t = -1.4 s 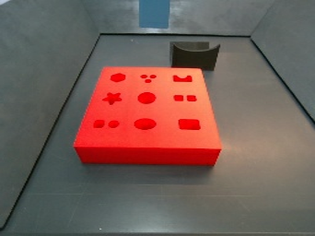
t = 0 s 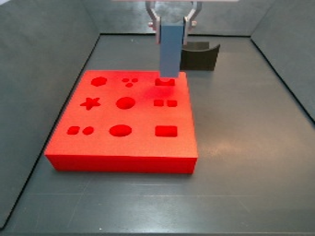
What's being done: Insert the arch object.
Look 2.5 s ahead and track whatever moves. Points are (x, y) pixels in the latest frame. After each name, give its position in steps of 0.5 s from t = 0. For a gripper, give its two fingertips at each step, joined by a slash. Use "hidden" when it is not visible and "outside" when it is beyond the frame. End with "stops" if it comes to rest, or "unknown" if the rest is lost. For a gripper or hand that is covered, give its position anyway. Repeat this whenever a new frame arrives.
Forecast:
blue arch block: (171, 50) (169, 54) (167, 59) (166, 64) (167, 71) (169, 78)
robot gripper: (158, 43)/(185, 44) (157, 49)/(182, 50) (155, 55)/(180, 56) (155, 61)/(178, 63) (156, 67)/(179, 69) (158, 73)/(180, 75)

